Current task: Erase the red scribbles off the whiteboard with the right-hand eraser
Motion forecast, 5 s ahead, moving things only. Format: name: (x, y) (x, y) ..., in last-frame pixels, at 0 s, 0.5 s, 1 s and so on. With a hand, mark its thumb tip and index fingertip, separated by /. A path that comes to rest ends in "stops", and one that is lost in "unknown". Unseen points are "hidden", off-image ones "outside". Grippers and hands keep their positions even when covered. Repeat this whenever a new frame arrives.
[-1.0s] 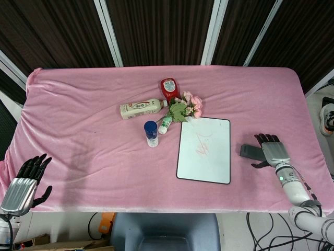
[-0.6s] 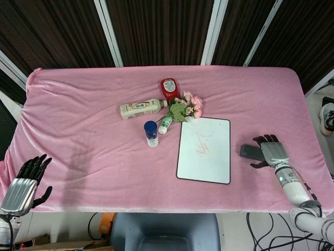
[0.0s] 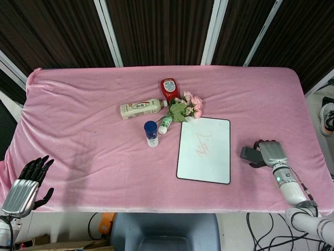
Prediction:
dark grey eraser: (254, 155) (256, 155) (232, 136) (211, 146) (203, 151) (203, 143) (208, 133) (210, 134) (209, 146) (221, 155) (256, 153)
right robot hand: (249, 164)/(255, 148) (250, 160)/(258, 147) (228, 142)/(235, 128) (208, 152)/(211, 137) (199, 158)/(201, 142) (200, 150)/(201, 135) (204, 139)/(204, 125) (206, 140)/(206, 126) (206, 153)/(205, 138) (218, 162)/(218, 147) (251, 161)/(252, 143)

